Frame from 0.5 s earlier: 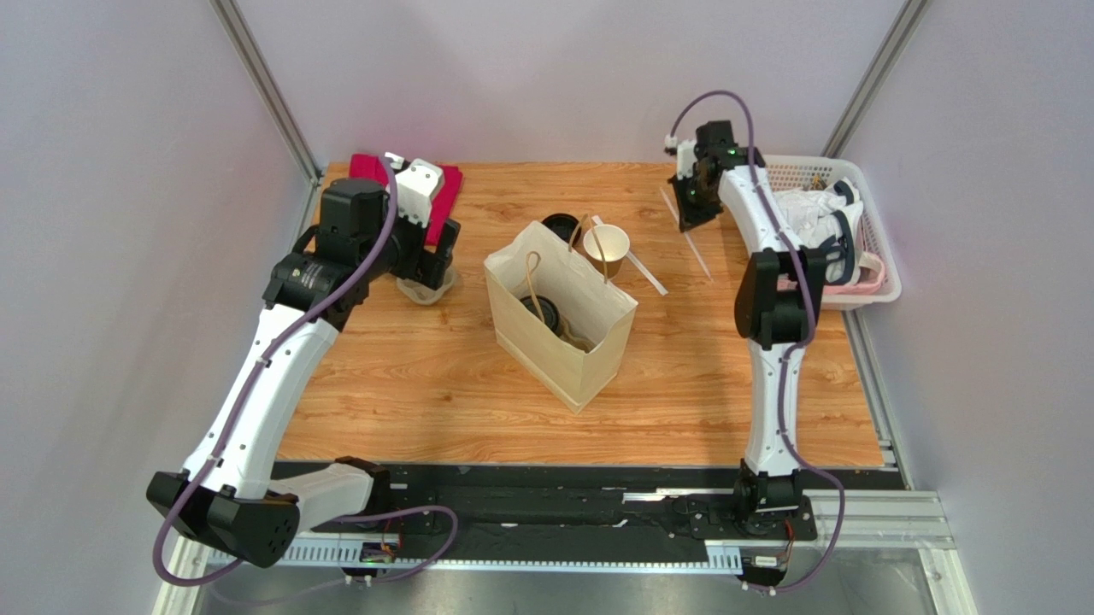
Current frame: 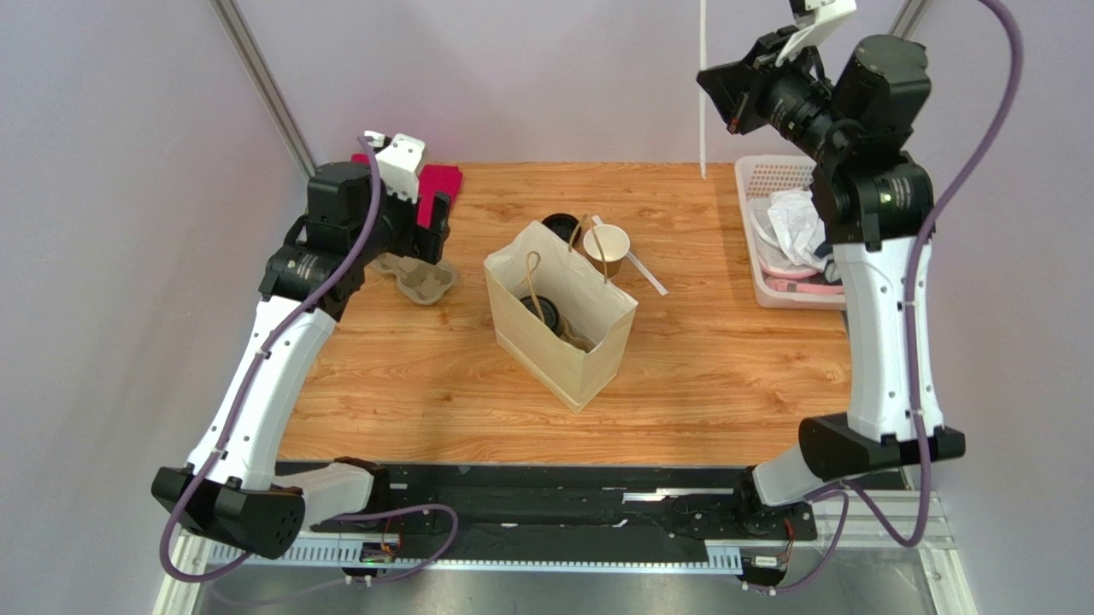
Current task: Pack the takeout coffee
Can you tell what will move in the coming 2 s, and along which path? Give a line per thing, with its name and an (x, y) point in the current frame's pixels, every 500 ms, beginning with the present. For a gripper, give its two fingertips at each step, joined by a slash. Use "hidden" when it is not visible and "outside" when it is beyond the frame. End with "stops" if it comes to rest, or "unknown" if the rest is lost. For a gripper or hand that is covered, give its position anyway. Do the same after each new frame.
white wrapped straw: (703, 75) (547, 197) (557, 257) (556, 307) (556, 307)
robot's left gripper: (396, 211)/(446, 229) (389, 214)/(441, 232) (385, 225)/(437, 243) (391, 227)/(442, 242) (365, 221)/(412, 223)
robot's right gripper: (702, 74)/(702, 74) (557, 179)/(557, 179) (551, 253)/(556, 250) (540, 243)/(576, 212) (661, 160)/(716, 150)

